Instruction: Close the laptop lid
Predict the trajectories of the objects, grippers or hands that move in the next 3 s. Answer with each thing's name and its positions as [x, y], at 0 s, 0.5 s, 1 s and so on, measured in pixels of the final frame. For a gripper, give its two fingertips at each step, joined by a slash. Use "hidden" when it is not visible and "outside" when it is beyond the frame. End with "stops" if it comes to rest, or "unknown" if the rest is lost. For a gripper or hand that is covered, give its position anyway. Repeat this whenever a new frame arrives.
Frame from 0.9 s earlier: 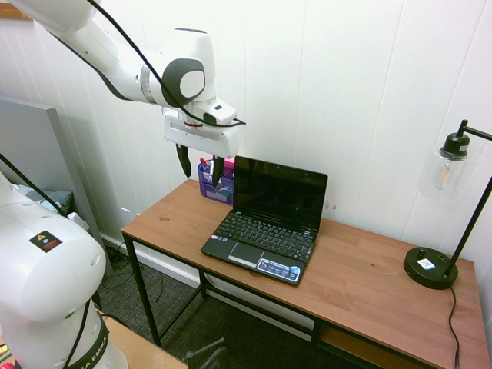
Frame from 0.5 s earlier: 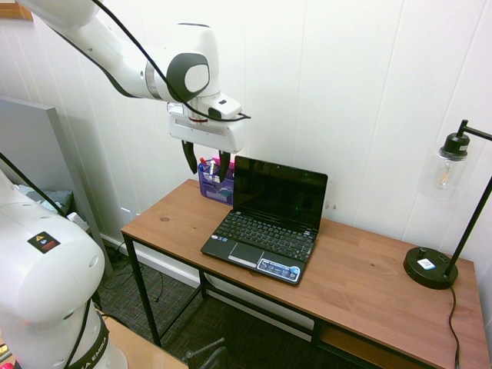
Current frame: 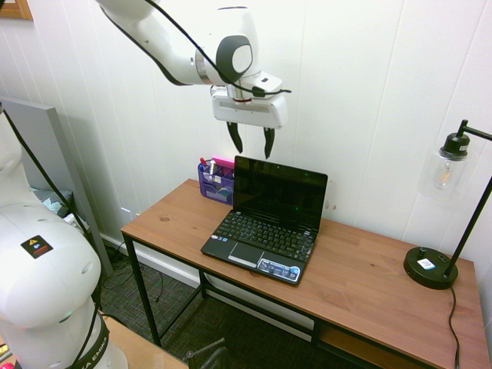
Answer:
black laptop lid: [279, 193] [279, 193] [279, 193] [279, 193] [278, 194] [269, 209] [263, 229]
robot gripper: [241, 152]/[267, 158] [259, 147]/[283, 153] [269, 157]/[286, 161] [275, 165]/[284, 167] [275, 172]/[279, 173] [269, 198]/[273, 199] [263, 233]/[266, 233]

